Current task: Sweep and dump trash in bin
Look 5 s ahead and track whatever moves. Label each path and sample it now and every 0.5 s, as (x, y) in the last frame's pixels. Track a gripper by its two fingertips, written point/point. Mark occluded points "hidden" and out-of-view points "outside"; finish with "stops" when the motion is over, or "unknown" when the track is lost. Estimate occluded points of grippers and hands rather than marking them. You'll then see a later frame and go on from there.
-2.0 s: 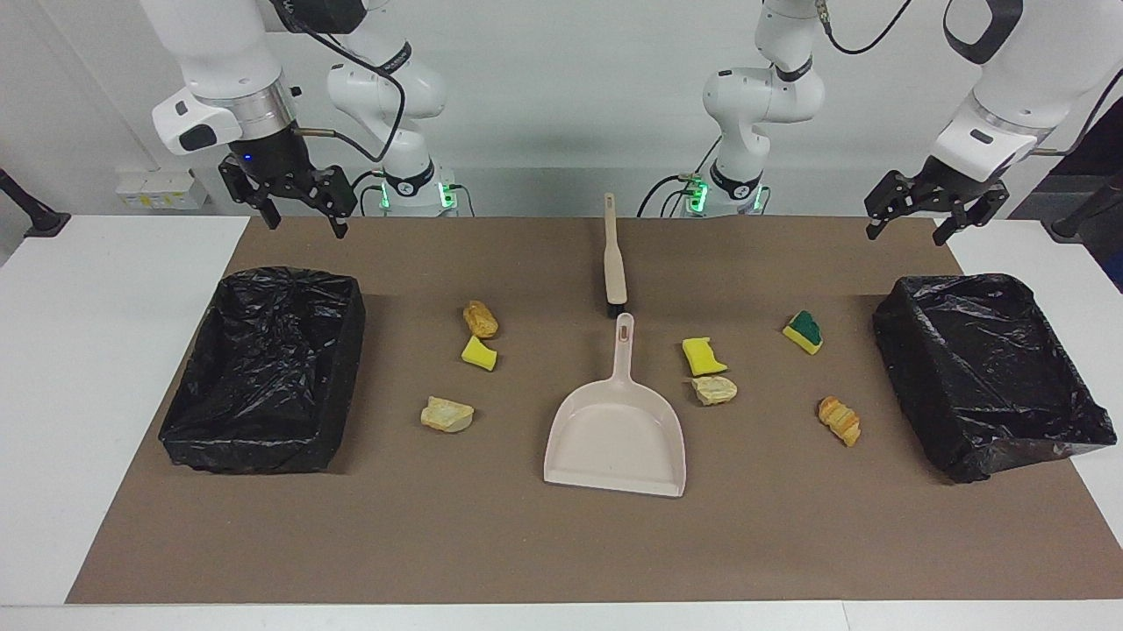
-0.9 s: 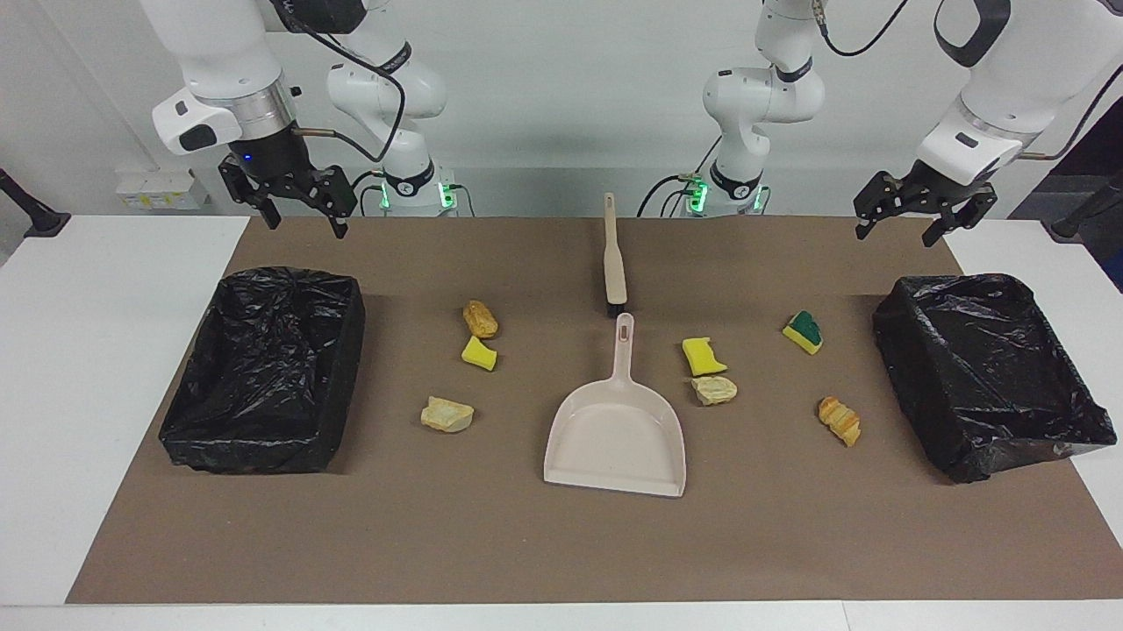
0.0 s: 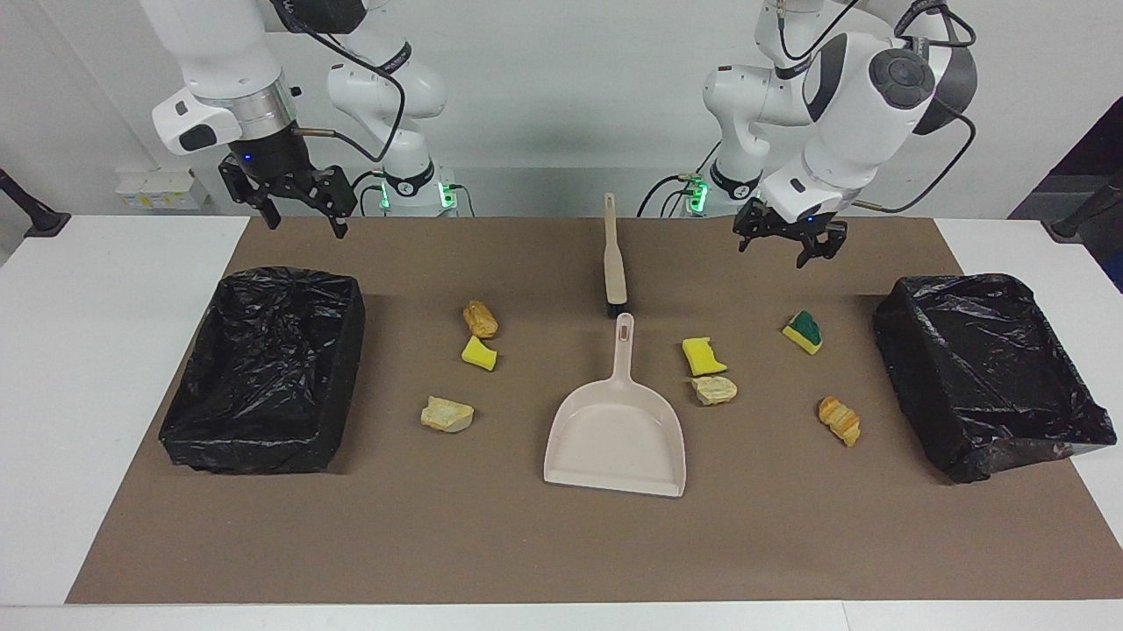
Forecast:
beige hand brush with black bristles: (614, 263) (614, 263) (614, 263) (614, 263) (614, 263) (612, 266) (627, 263) (706, 277) (824, 333) (857, 377) (815, 384)
small striped croissant: (839, 421) (839, 421) (839, 421) (839, 421) (839, 421) (839, 421) (839, 421) (839, 421) (839, 421) (825, 416) (785, 402)
robot's left gripper: (738, 249)/(790, 263) (681, 252)/(728, 264) (622, 240)/(665, 248) (589, 223)/(629, 230) (589, 227)/(625, 233) (605, 235)/(616, 236) (636, 222)/(648, 222) (707, 238)/(720, 239) (813, 281)/(828, 280) (868, 352)/(883, 353) (838, 356)/(852, 358)
robot's right gripper: (279, 226)/(340, 234) (279, 226)/(340, 234) (279, 226)/(340, 234) (279, 226)/(340, 234) (279, 226)/(340, 234) (279, 226)/(340, 234) (279, 226)/(340, 234) (279, 226)/(340, 234) (284, 225)/(346, 233) (304, 240)/(366, 248) (423, 295)/(481, 302)

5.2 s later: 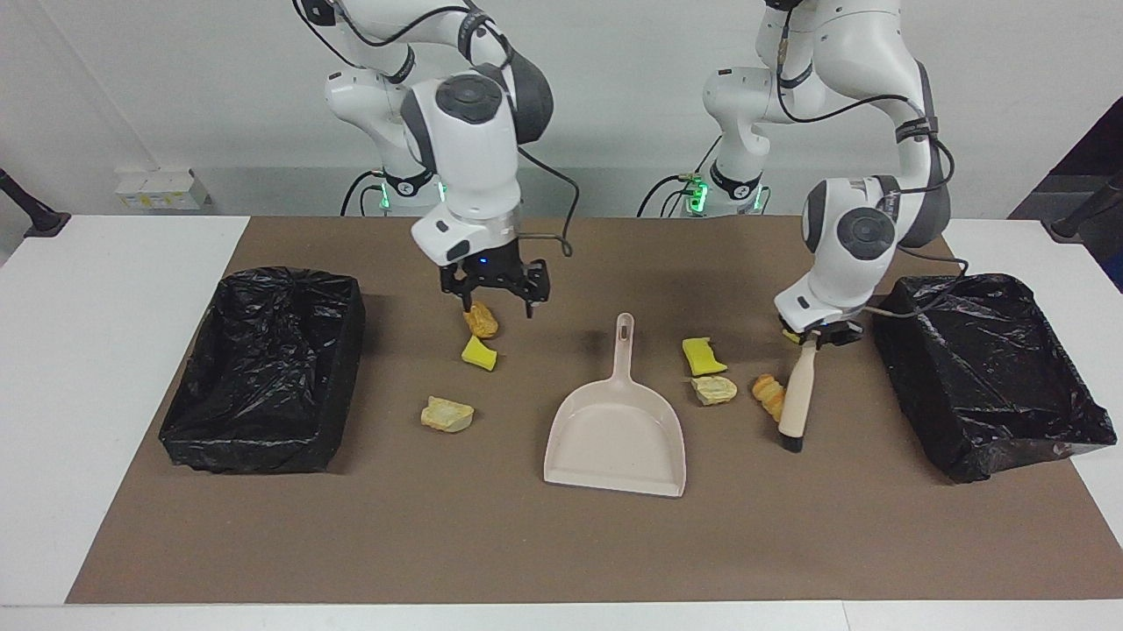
beige dustpan: (616, 421) (616, 421) (616, 421) (616, 421) (626, 421) (630, 419) (614, 403) (599, 391) (581, 376) (571, 370) (570, 370)
beige hand brush with black bristles: (798, 387) (788, 384) (844, 355) (854, 331) (813, 332) (773, 339) (787, 345) (785, 346) (766, 345) (742, 344) (714, 342)
yellow sponge piece: (704, 356) (704, 356) (684, 349) (684, 349) (684, 349) (684, 349) (684, 349) (684, 349) (684, 349) (674, 349) (655, 350)
green and yellow sponge piece: (802, 331) (802, 331) (802, 331) (802, 331) (775, 337) (739, 340) (745, 345) (749, 347) (737, 345) (713, 344) (684, 344)
pale beige chunk: (712, 389) (712, 389) (700, 387) (700, 387) (700, 387) (700, 387) (700, 387) (700, 387) (699, 390) (695, 398) (689, 408)
small striped croissant: (769, 396) (762, 394) (726, 375) (726, 375) (726, 375) (726, 375) (726, 375) (726, 375) (724, 376) (712, 378) (690, 380)
robot's left gripper: (795, 339)/(808, 343) (778, 326)/(792, 331) (836, 311)/(851, 311) (826, 298)/(838, 293) (786, 298)/(798, 294) (739, 304)/(751, 303) (778, 306)/(791, 306) (768, 307)/(781, 307) (751, 307)/(764, 308) (731, 305)/(743, 305) (699, 301)/(711, 301)
robot's right gripper: (487, 312)/(543, 317) (558, 330)/(609, 334) (581, 349)/(631, 349) (599, 346)/(643, 345) (610, 350)/(627, 350) (611, 343)/(629, 342) (559, 322)/(577, 318) (525, 334)/(537, 324) (508, 343)/(514, 330) (488, 361)/(489, 347) (495, 361)/(496, 347)

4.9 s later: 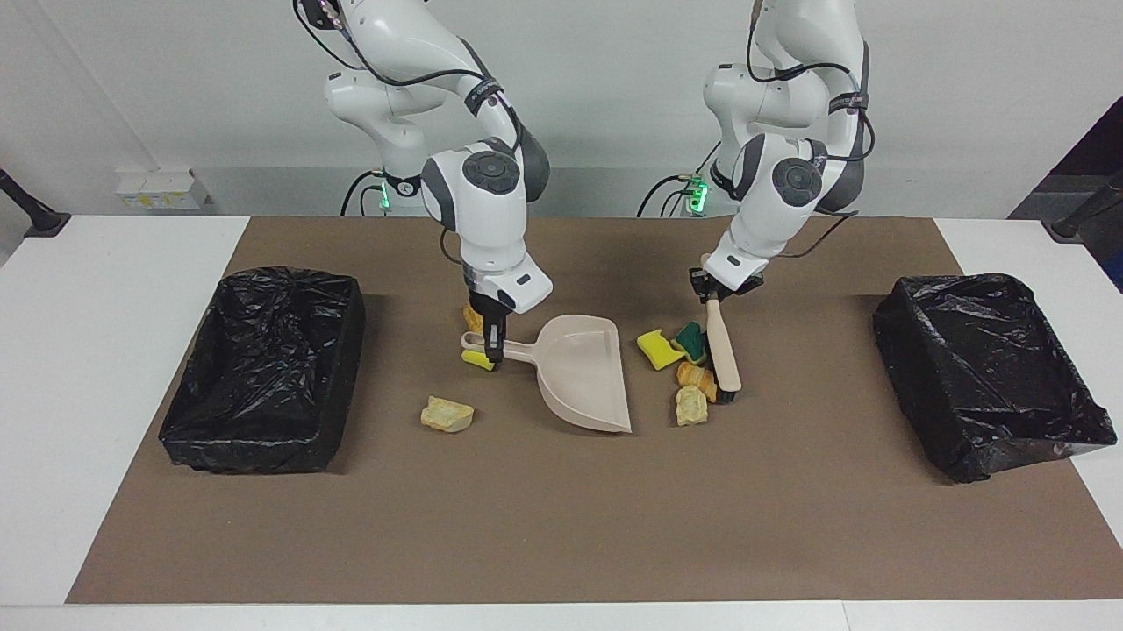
beige hand brush with black bristles: (721, 342) (681, 343) (645, 339) (619, 336) (679, 350) (699, 353) (668, 344) (640, 339) (637, 338) (664, 342) (661, 344)
yellow sponge piece: (660, 349) (635, 353) (615, 358) (583, 358) (584, 359) (586, 359) (588, 359) (579, 358) stops
green and yellow sponge piece: (690, 344) (655, 345) (627, 340) (635, 344) (635, 344) (637, 344) (631, 342) (614, 341) (615, 344) (632, 352) (624, 354)
pale beige chunk: (691, 407) (676, 414) (665, 410) (626, 386) (626, 386) (628, 386) (629, 383) (609, 380) (590, 379) stops
small striped croissant: (697, 380) (661, 380) (636, 383) (669, 407) (669, 407) (669, 407) (654, 407) (628, 408) (625, 410) (637, 410) (635, 412)
robot's left gripper: (704, 302)/(716, 302) (665, 306)/(677, 307) (629, 301)/(641, 302) (601, 292)/(613, 294) (685, 312)/(698, 311) (677, 316)/(689, 315) (625, 302)/(637, 302) (598, 290)/(610, 291) (614, 292)/(627, 293) (645, 304)/(658, 303) (658, 311)/(670, 310)

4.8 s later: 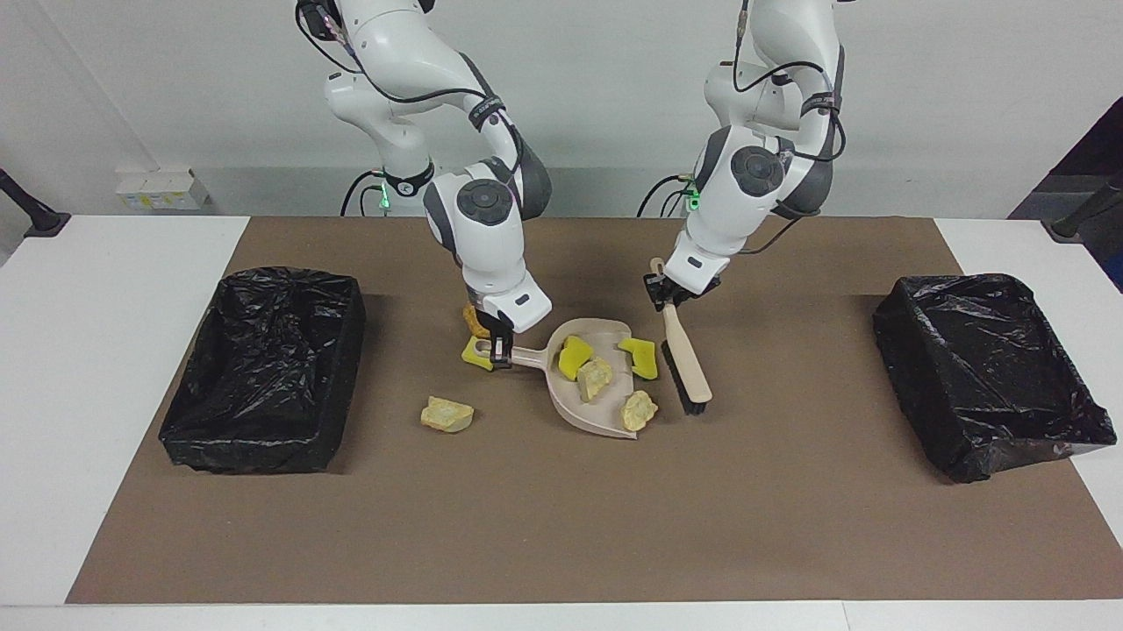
beige dustpan: (577, 375) (583, 377) (583, 377) (584, 377) (556, 368) (517, 357) (378, 334) (247, 334) (223, 344) (210, 349) (198, 344)
beige hand brush with black bristles: (683, 347) (636, 340) (623, 335) (672, 353) (727, 365) (767, 371) (779, 370) stops
yellow sponge piece: (574, 358) (574, 359) (572, 359) (574, 359) (544, 354) (506, 345) (369, 322) (243, 317) (227, 325) (230, 332) (246, 327)
green and yellow sponge piece: (639, 358) (607, 351) (597, 347) (603, 347) (575, 339) (538, 327) (405, 305) (282, 308) (265, 321) (268, 326) (282, 324)
pale beige chunk: (595, 379) (595, 380) (593, 385) (595, 386) (566, 378) (529, 368) (389, 343) (256, 343) (237, 354) (241, 361) (266, 364)
small striped croissant: (639, 410) (632, 414) (621, 415) (623, 414) (597, 406) (562, 396) (417, 371) (281, 372) (258, 384) (254, 393) (286, 395)
robot's left gripper: (668, 311)/(680, 309) (623, 302)/(635, 302) (626, 300)/(639, 301) (671, 319)/(683, 318) (727, 329)/(740, 328) (755, 323)/(769, 323) stops
robot's right gripper: (510, 369)/(512, 354) (511, 370)/(513, 355) (510, 370)/(511, 356) (508, 373)/(509, 358) (479, 375)/(480, 360) (366, 352)/(368, 336) (204, 329)/(210, 314) (140, 328)/(146, 312) (107, 329)/(113, 312) (116, 330)/(121, 312) (106, 300)/(111, 282)

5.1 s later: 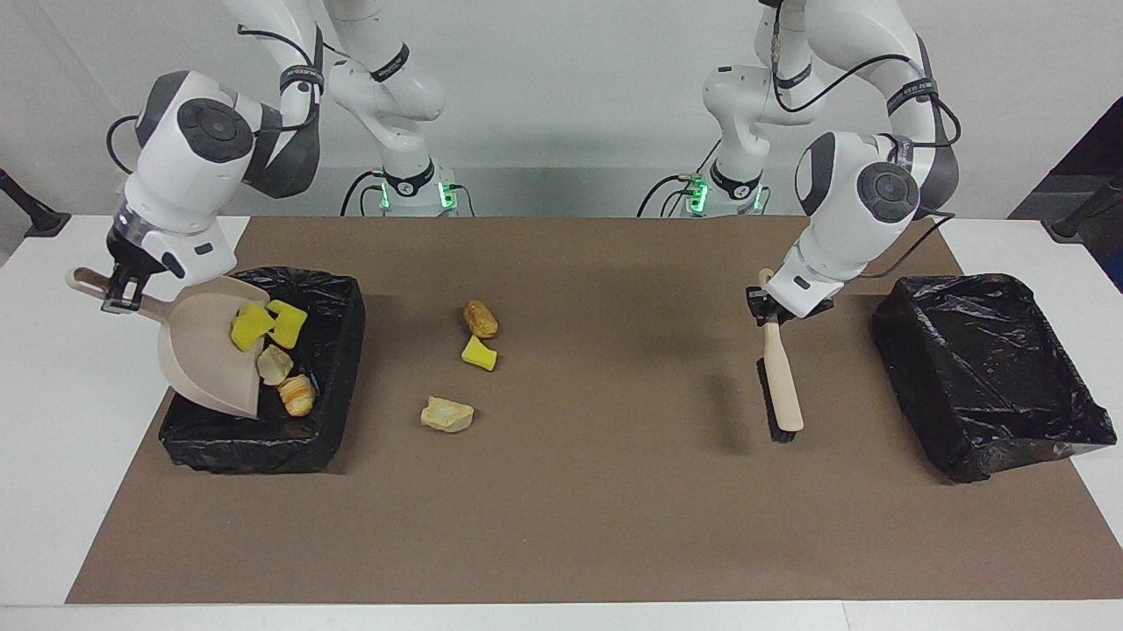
beige dustpan: (195, 342) (176, 319) (207, 324) (279, 336) (421, 354) (539, 367) (564, 370) (570, 379) (594, 411) (634, 412) (641, 437)
beige hand brush with black bristles: (779, 370) (777, 370) (778, 367) (779, 360) (779, 359) (779, 359) (779, 359) (773, 358) (751, 358) (781, 362) (798, 366)
yellow sponge piece: (251, 324) (249, 340) (244, 343) (230, 349) stops
robot's left gripper: (761, 322)/(775, 323) (761, 322)/(775, 323) (761, 318)/(776, 318) (763, 313)/(777, 313) (763, 312)/(777, 313) (763, 312)/(777, 313) (763, 312)/(777, 313) (761, 312)/(775, 312) (737, 311)/(751, 312) (762, 316)/(776, 317) (783, 323)/(796, 324)
robot's right gripper: (103, 287)/(109, 268) (92, 266)/(98, 248) (102, 253)/(110, 235) (176, 263)/(187, 248) (330, 283)/(345, 271) (489, 297)/(503, 289) (505, 293)/(520, 285) (514, 296)/(532, 291) (555, 326)/(574, 322) (601, 331)/(619, 329) (615, 366)/(634, 365)

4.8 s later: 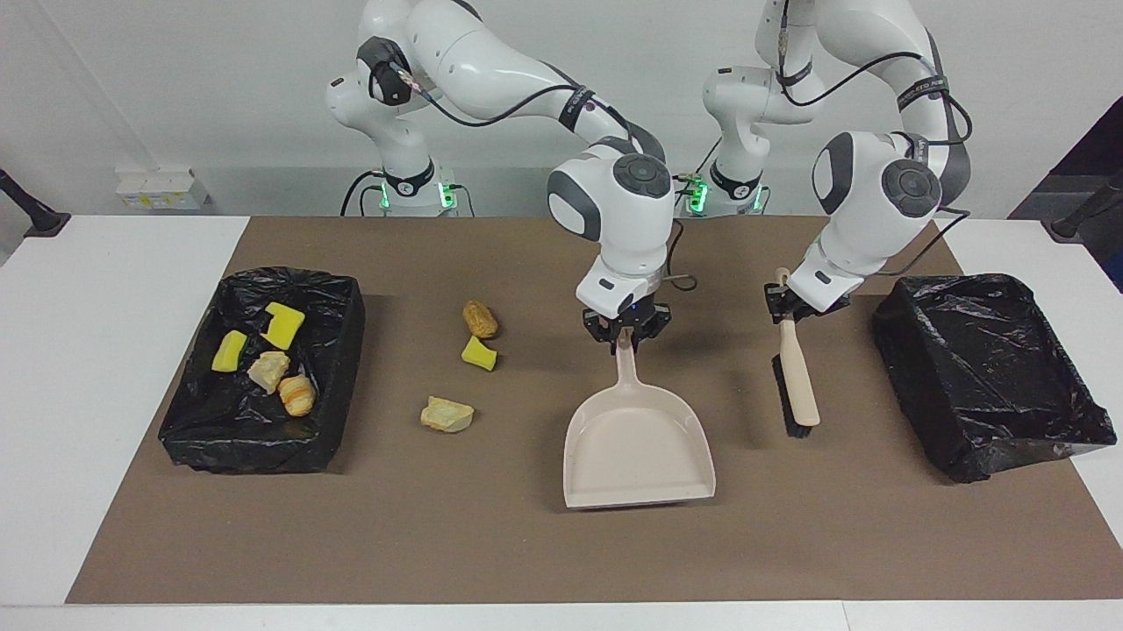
beige dustpan: (637, 429) (646, 445) (660, 440) stops
beige hand brush with black bristles: (795, 365) (802, 368) (800, 367) (798, 366) (769, 346) (721, 315) hidden (662, 266) (644, 265) (625, 265) (625, 265)
robot's left gripper: (777, 320)/(791, 321) (784, 323)/(798, 324) (782, 323)/(796, 324) (778, 321)/(791, 321) (735, 300)/(748, 300) (695, 265)/(707, 265) (656, 240)/(667, 240) (630, 234)/(642, 233) (605, 239)/(627, 238) (622, 271)/(663, 269) (639, 330)/(681, 329)
robot's right gripper: (614, 353)/(632, 351) (623, 367)/(641, 366) (643, 358)/(660, 356) (640, 360)/(657, 358) (639, 359)/(656, 358) (638, 359)/(657, 357) (629, 358)/(664, 355) (554, 349)/(602, 351) (439, 311)/(501, 323) (378, 271)/(440, 283) (322, 266)/(386, 277)

